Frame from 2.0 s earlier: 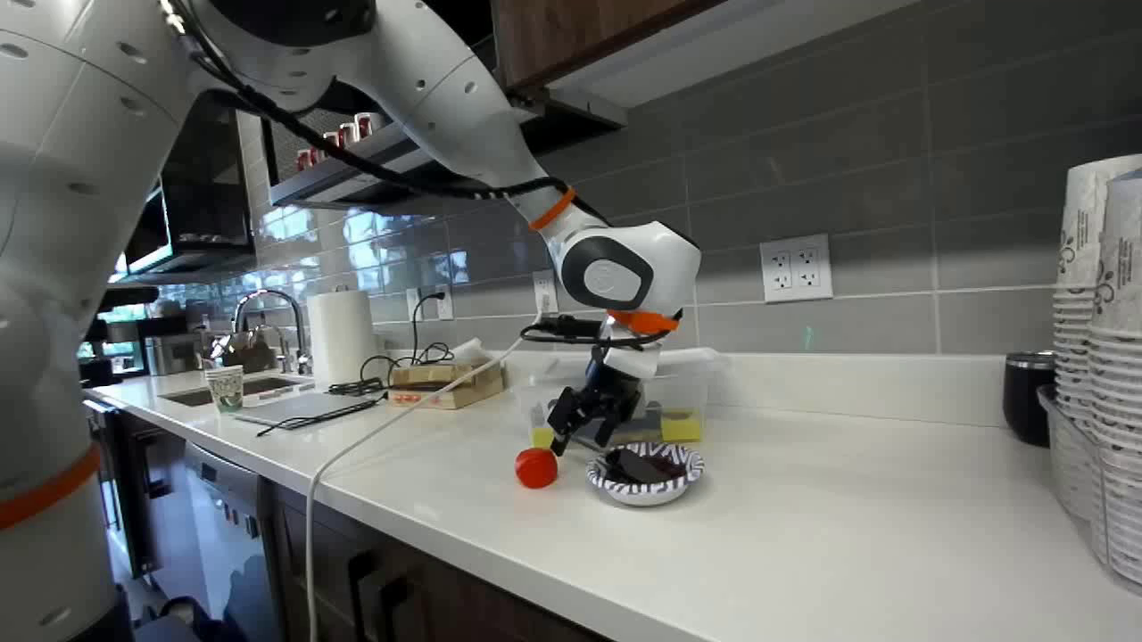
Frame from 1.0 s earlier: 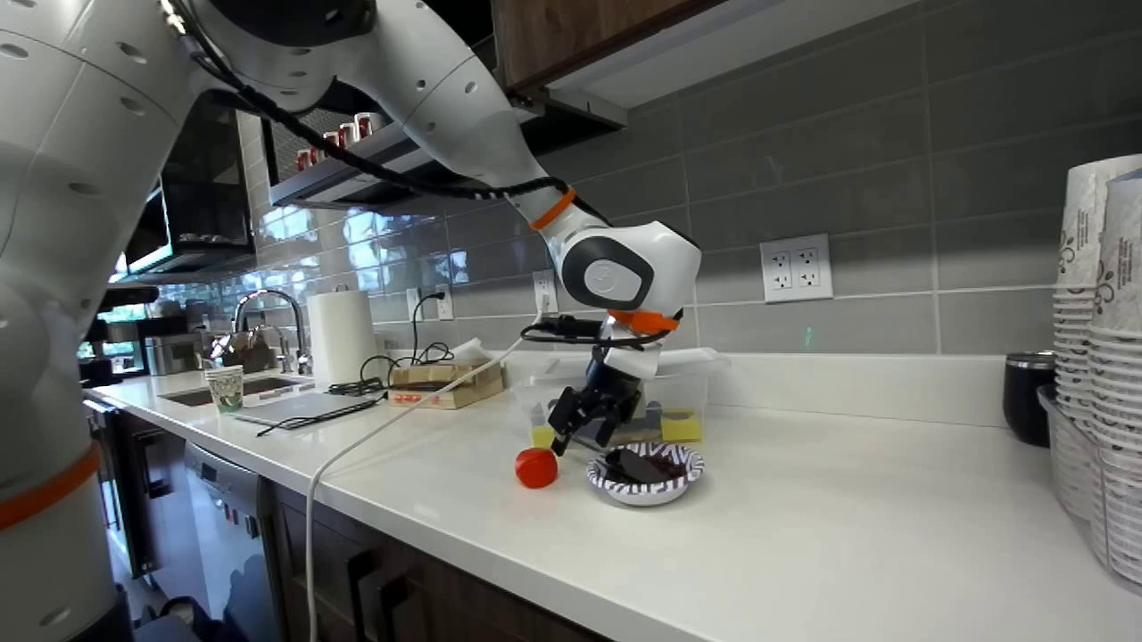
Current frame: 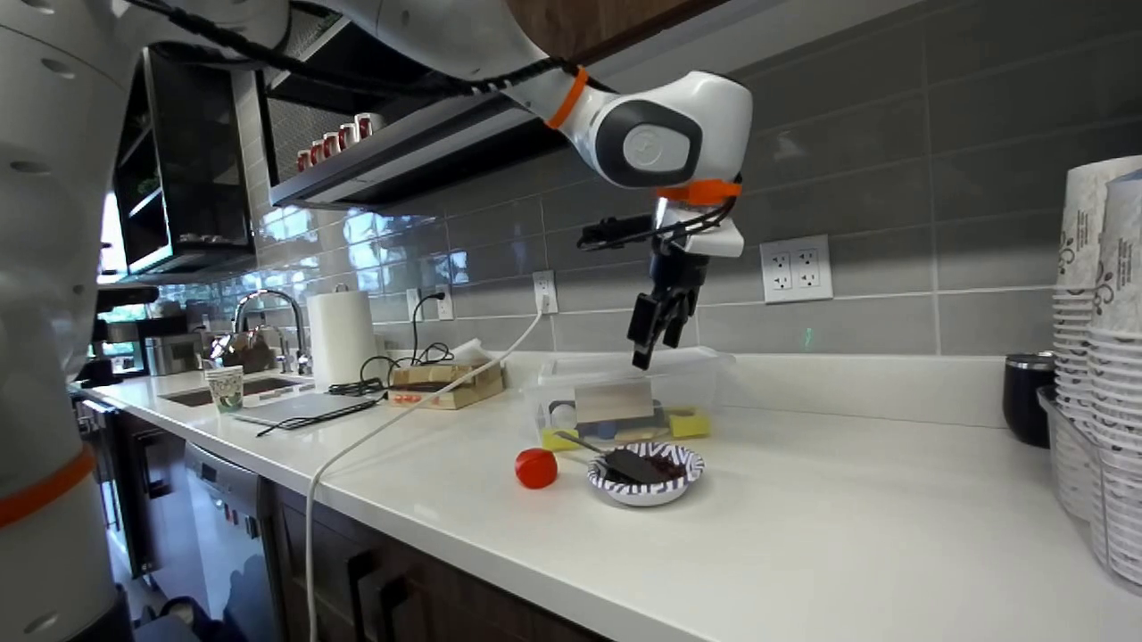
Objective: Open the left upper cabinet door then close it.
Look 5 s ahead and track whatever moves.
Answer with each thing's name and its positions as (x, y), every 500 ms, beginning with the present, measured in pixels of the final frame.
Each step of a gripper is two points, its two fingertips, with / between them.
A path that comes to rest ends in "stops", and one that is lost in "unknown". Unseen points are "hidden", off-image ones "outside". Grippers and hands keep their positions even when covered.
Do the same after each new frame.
gripper: (641, 368)/(668, 348) (727, 309)/(744, 286) (816, 174)/(813, 153) (879, 17)/(850, 10) outside outside outside outside outside outside outside

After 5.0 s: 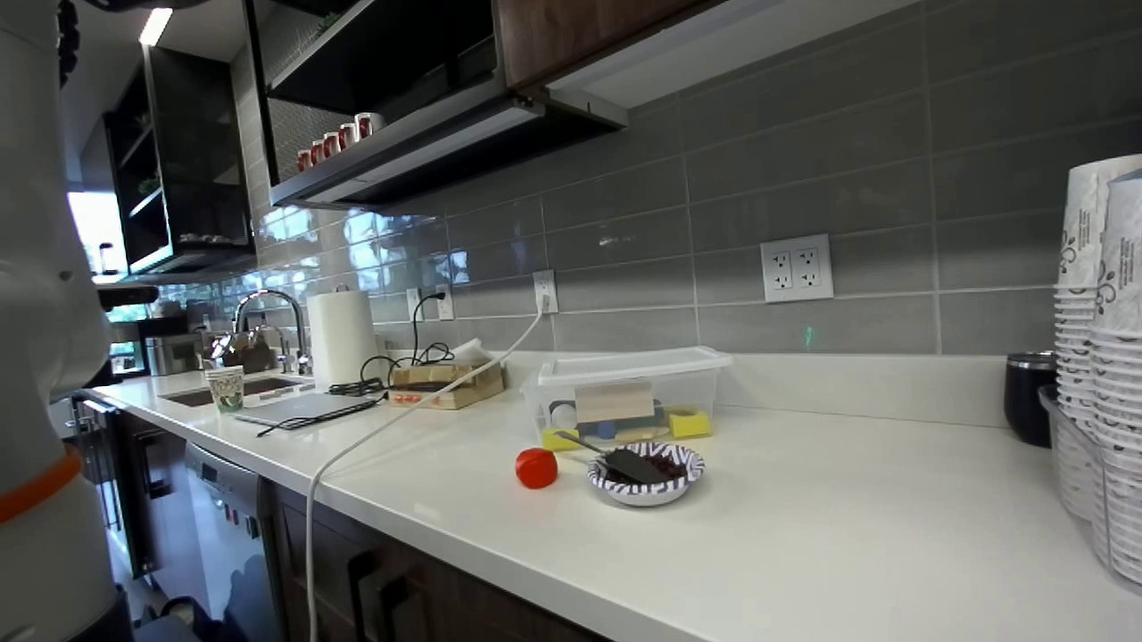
brown wooden cabinet door: (571, 29) (562, 29) (541, 29) (527, 30) (521, 33) stops

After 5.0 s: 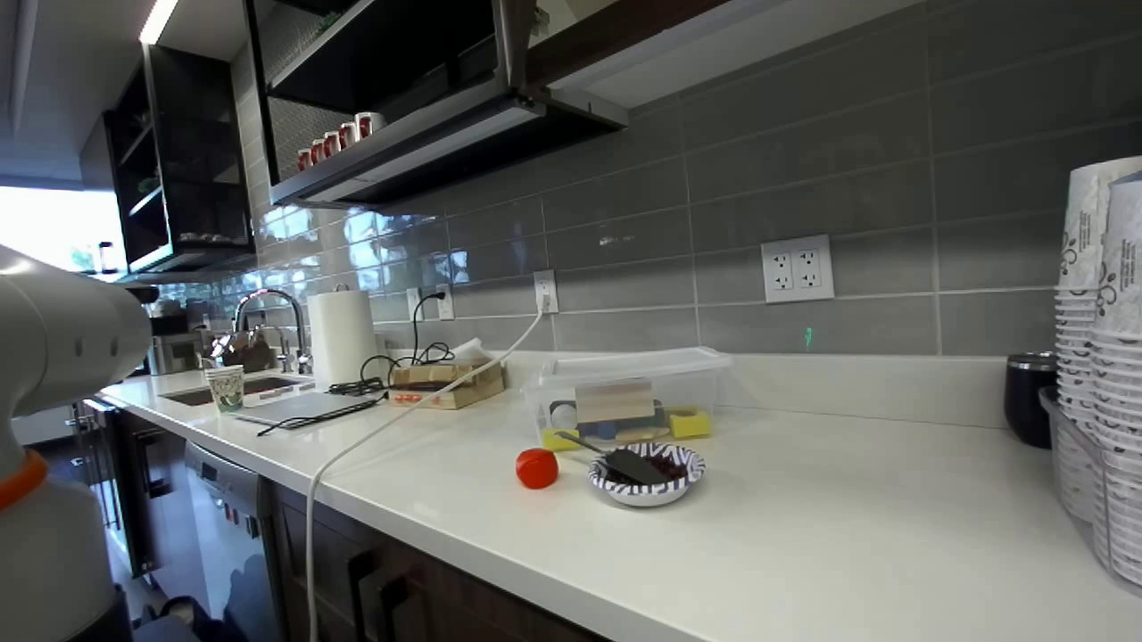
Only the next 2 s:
brown wooden cabinet door: (514, 36) (521, 32) (534, 30) (559, 29) (569, 29)

